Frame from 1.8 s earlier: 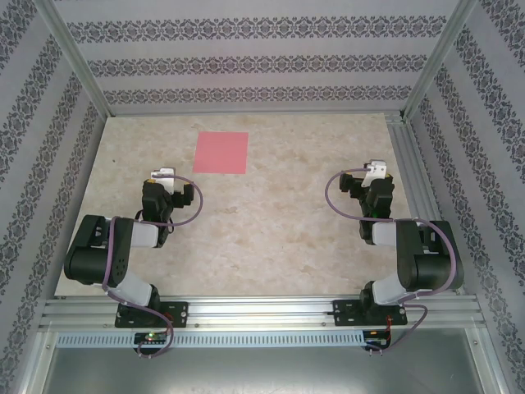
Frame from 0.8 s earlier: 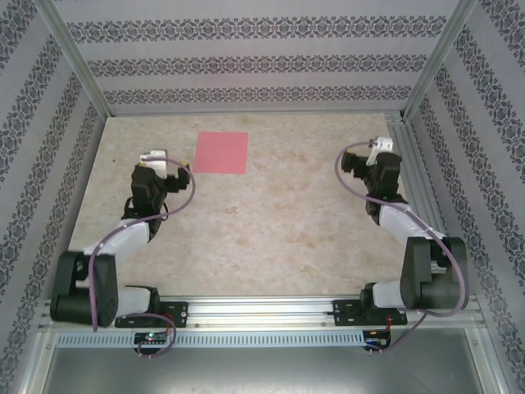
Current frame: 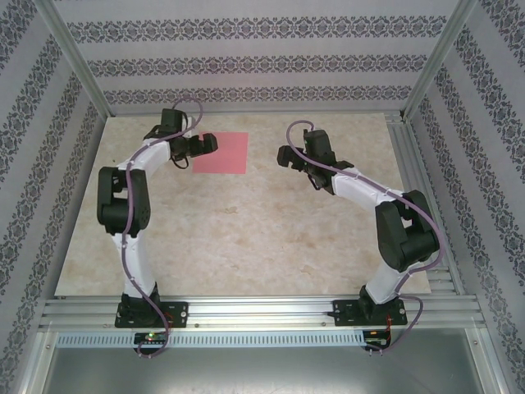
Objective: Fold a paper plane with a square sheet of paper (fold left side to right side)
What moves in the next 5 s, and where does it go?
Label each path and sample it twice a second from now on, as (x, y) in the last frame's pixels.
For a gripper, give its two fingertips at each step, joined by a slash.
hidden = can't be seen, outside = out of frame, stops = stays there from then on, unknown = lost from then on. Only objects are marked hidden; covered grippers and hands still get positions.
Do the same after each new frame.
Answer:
pink square paper: (221, 153) (221, 153) (221, 156) (224, 181) (225, 185) (225, 185) (226, 185) (224, 183) (223, 185) (250, 163) (276, 136)
robot's left gripper: (190, 153)/(213, 146) (211, 155)/(233, 149) (214, 163)/(236, 158) (221, 189)/(244, 186) (215, 178)/(239, 173) (206, 198)/(223, 188) (207, 200)/(224, 190) (207, 200)/(225, 190) (207, 199)/(225, 189) (192, 177)/(210, 166) (206, 156)/(212, 140)
robot's right gripper: (283, 154)/(308, 159) (281, 158)/(307, 163) (284, 162)/(311, 167) (284, 164)/(309, 169) (260, 163)/(285, 167) (232, 164)/(255, 167) (227, 173)/(249, 175) (224, 176)/(241, 178) (235, 180)/(242, 181) (250, 168)/(255, 169) (285, 131)/(287, 133)

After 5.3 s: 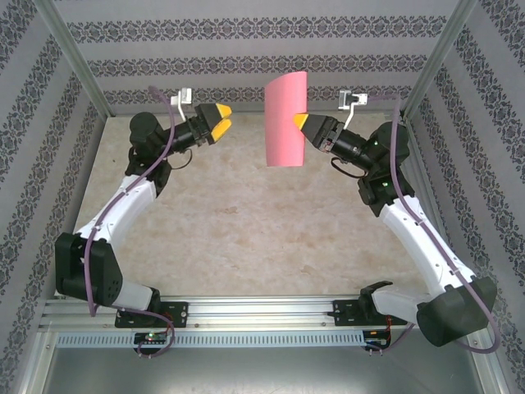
pink square paper: (285, 120) (277, 117) (282, 119) (282, 136) (279, 172) (263, 210) (259, 216) (259, 215) (261, 215) stops
robot's left gripper: (230, 123)/(229, 111) (258, 118)/(253, 108) (255, 112)/(254, 111) (254, 116)/(254, 116) (248, 157)/(248, 157) (238, 201)/(238, 200) (234, 199)/(234, 199) (237, 201)/(240, 199) (247, 202)/(250, 199) (255, 200)/(259, 198) (257, 200)/(260, 198)
robot's right gripper: (293, 120)/(293, 121) (290, 116)/(290, 117) (299, 115)/(299, 116) (302, 121)/(303, 123) (315, 143)/(327, 151) (301, 199)/(314, 206) (269, 206)/(279, 210) (265, 209)/(273, 212) (264, 208)/(272, 212) (266, 195)/(273, 200) (261, 191)/(266, 196)

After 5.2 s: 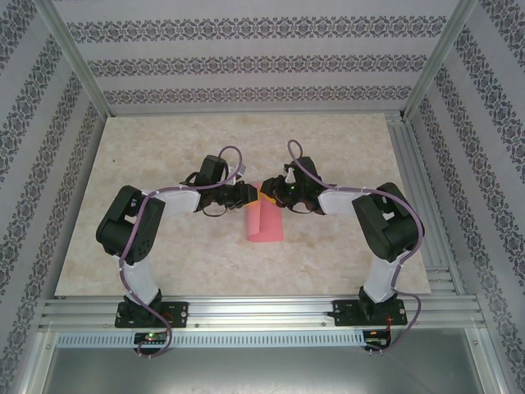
robot's left gripper: (257, 200)/(260, 198) (257, 201)/(261, 198) (238, 196)/(250, 192) (244, 209)/(258, 207) (247, 212)/(260, 210) (249, 213)/(262, 212) (251, 213)/(264, 212) stops
robot's right gripper: (259, 192)/(264, 196) (258, 192)/(258, 192) (268, 194)/(268, 194) (272, 195)/(272, 195) (273, 196)/(273, 197) (276, 193)/(283, 197) (289, 197)/(296, 201) (289, 197)/(296, 201) (288, 197)/(294, 200) (285, 198)/(292, 201) (279, 205)/(282, 207)

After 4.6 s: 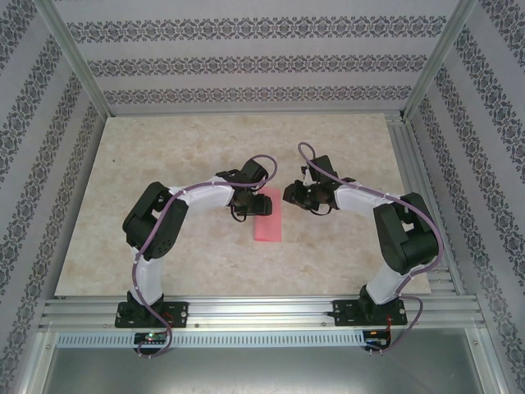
robot's right gripper: (284, 199)/(290, 201) (278, 206)/(281, 208) (278, 207)/(281, 209) (282, 205)/(284, 207) (283, 205)/(286, 207) (282, 207)/(285, 208) (282, 207)/(285, 208) (281, 206)/(283, 208) (276, 210)/(279, 211) stops

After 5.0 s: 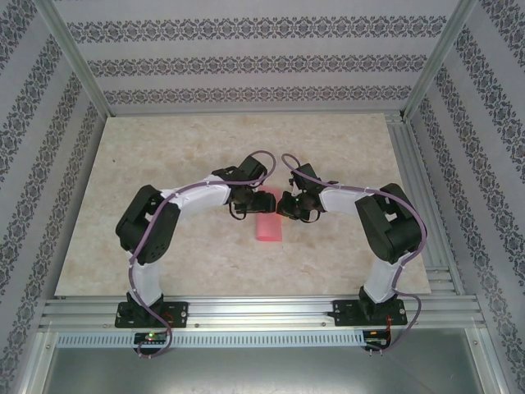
robot's left gripper: (252, 211)/(270, 210) (265, 208)/(274, 206) (259, 219)/(267, 218) (259, 220)/(265, 218) (259, 219)/(266, 218) (259, 219)/(266, 218) (259, 220)/(266, 219) (257, 224)/(264, 223) (259, 229)/(266, 229) (262, 233)/(269, 234) (261, 238)/(268, 239)
robot's right gripper: (278, 213)/(280, 214) (278, 213)/(280, 214) (278, 213)/(280, 214) (277, 212)/(279, 213) (270, 191)/(272, 192) (264, 193)/(266, 194) stops

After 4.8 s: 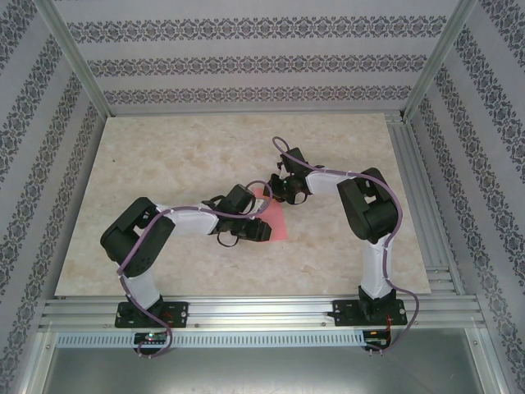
robot's left gripper: (262, 237)/(269, 238) (260, 241)/(267, 242) (259, 230)/(268, 231) (260, 220)/(268, 219) (261, 222)/(269, 221) (261, 222)/(269, 221) (261, 222)/(269, 221) (261, 222)/(268, 221) (261, 222)/(268, 221) (260, 217)/(269, 216) (261, 214)/(270, 213)
robot's right gripper: (265, 196)/(266, 197) (265, 196)/(266, 197) (265, 196)/(266, 197) (264, 196)/(266, 197) (264, 196)/(266, 197) (265, 190)/(272, 193) (278, 222)/(279, 222) (268, 229)/(270, 230) (273, 235)/(274, 235) stops

